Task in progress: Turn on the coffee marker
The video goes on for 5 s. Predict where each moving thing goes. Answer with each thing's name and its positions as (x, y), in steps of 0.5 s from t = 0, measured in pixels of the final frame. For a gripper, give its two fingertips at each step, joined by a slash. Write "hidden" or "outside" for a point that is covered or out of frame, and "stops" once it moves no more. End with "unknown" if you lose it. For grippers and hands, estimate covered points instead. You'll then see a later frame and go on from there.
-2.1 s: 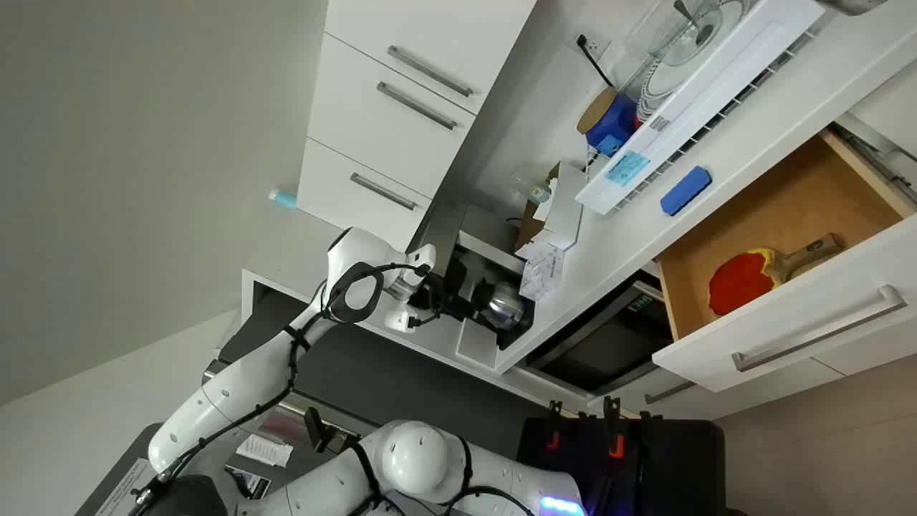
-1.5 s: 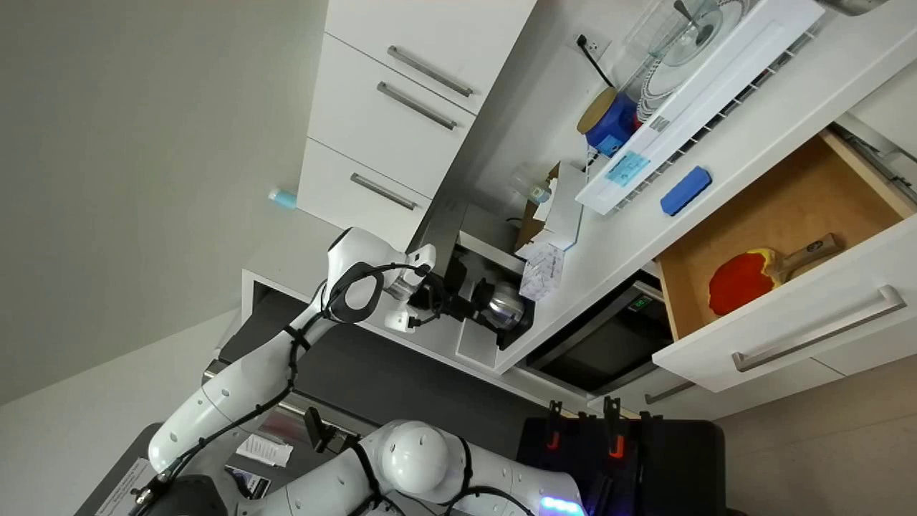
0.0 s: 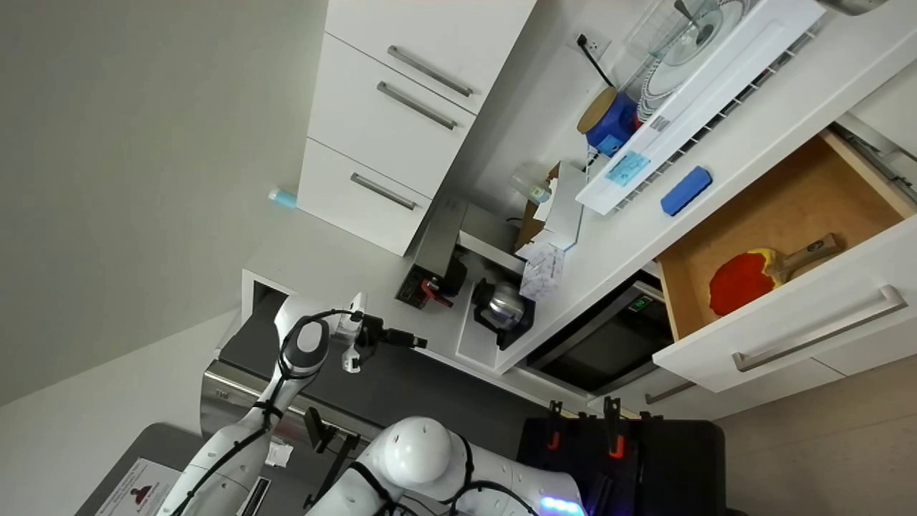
gripper: (426, 342)/(415, 343) (423, 344)/(413, 346) (418, 341)/(408, 346) (406, 336)/(399, 344) (413, 324)/(410, 327) (408, 328)/(408, 328) (405, 332)/(405, 332) (406, 321)/(406, 321) (409, 315)/(409, 315) (413, 308)/(413, 308) (416, 303)/(416, 303)

